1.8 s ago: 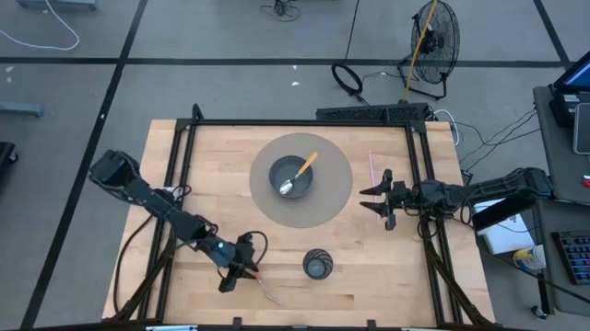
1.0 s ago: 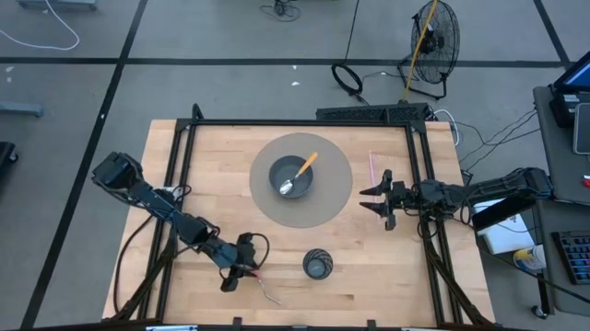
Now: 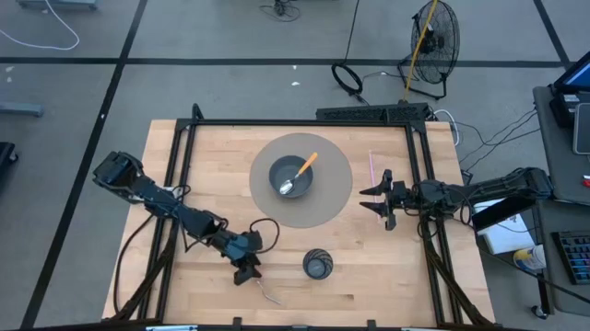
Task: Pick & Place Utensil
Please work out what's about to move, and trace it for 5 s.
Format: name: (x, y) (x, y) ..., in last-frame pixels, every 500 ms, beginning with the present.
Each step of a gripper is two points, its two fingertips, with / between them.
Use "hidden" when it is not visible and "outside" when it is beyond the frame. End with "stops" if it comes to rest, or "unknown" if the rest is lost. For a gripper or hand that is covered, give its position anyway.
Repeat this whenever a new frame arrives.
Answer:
fork with pink handle: (263, 286) (263, 286) (263, 286) hidden hidden hidden hidden (257, 201) (266, 179) (274, 165) (280, 162)
robot's left gripper: (260, 266)/(261, 277) (258, 260)/(255, 275) (255, 266)/(251, 281) (253, 261)/(248, 274) (251, 260)/(248, 268) (248, 257)/(248, 259) (240, 236)/(239, 237) (242, 203)/(242, 205) (245, 168)/(245, 169) (255, 150)/(254, 151) (275, 150)/(274, 151)

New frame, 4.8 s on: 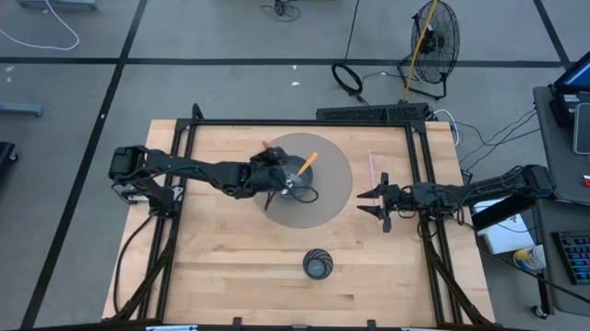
fork with pink handle: (279, 161) (281, 164) (282, 166) (283, 168) stops
robot's left gripper: (272, 149)/(270, 149) (278, 152)/(277, 153) (278, 152)/(276, 153) (279, 153)/(275, 154) (279, 152)/(275, 155) (273, 149)/(269, 152) (273, 151)/(273, 157) (278, 176)/(278, 182) (271, 195)/(272, 202) (252, 201)/(253, 208) (248, 207)/(249, 214)
robot's right gripper: (357, 206)/(357, 197) (357, 207)/(357, 198) (357, 206)/(357, 198) (357, 207)/(357, 198) (357, 207)/(357, 198) (357, 207)/(357, 198) (357, 206)/(357, 197) (357, 205)/(357, 196) (359, 226)/(356, 216) (342, 236)/(339, 225) (319, 237)/(316, 227)

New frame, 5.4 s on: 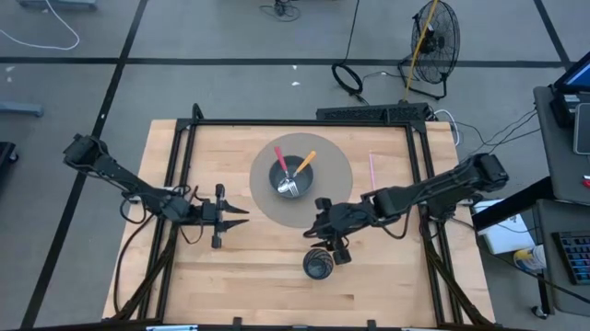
dark textured cup: (318, 264) (318, 264) (318, 264) (318, 264) (318, 264) (318, 264) (319, 264) (321, 263) (322, 262) (329, 257) (347, 239)
robot's right gripper: (312, 245)/(309, 234) (315, 251)/(311, 241) (318, 250)/(315, 240) (318, 257)/(314, 247) (316, 255)/(313, 245) (313, 259)/(310, 249) (316, 256)/(314, 249) (314, 252)/(314, 250) (314, 250)/(314, 250) (319, 249)/(319, 249) (337, 234)/(337, 233)

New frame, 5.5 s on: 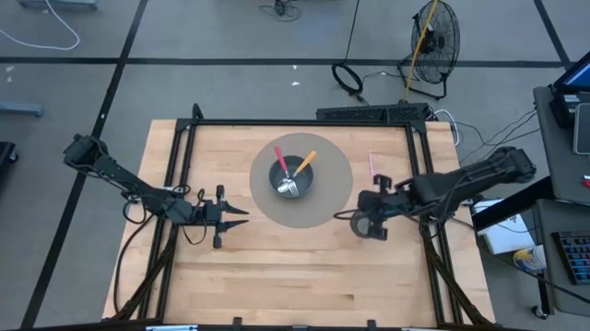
dark textured cup: (364, 223) (371, 210) (358, 195) (343, 176) (334, 165) (332, 166) (332, 166) (330, 168) stops
robot's right gripper: (363, 209)/(363, 209) (371, 194)/(372, 193) (356, 182)/(357, 181) (338, 166)/(338, 166) (333, 155)/(333, 154) (333, 153)/(333, 152) (332, 154)/(332, 153) stops

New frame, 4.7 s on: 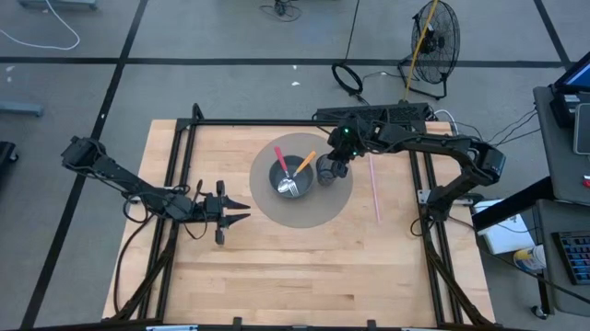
robot's right gripper: (328, 156)/(328, 156) (328, 157)/(328, 157) (327, 159)/(327, 158) (329, 161)/(330, 159) (331, 159)/(331, 159) (330, 163)/(331, 162) (331, 164)/(331, 163) (330, 165)/(331, 165) stops

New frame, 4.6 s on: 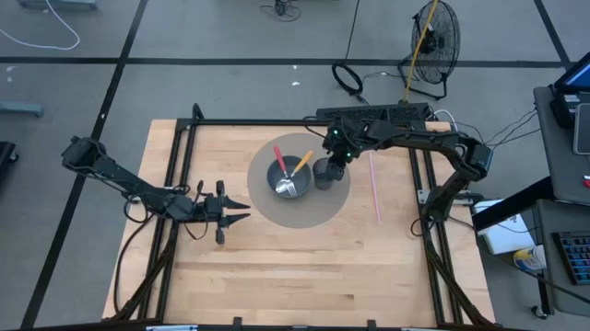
robot's right gripper: (327, 167)/(329, 162) (326, 165)/(329, 159) (333, 159)/(337, 152) (364, 151)/(371, 145) (366, 154)/(374, 149) (367, 157)/(375, 154) (366, 160)/(373, 156) (363, 159)/(370, 155) (359, 151)/(366, 147) (349, 139)/(355, 134) (357, 140)/(364, 135)

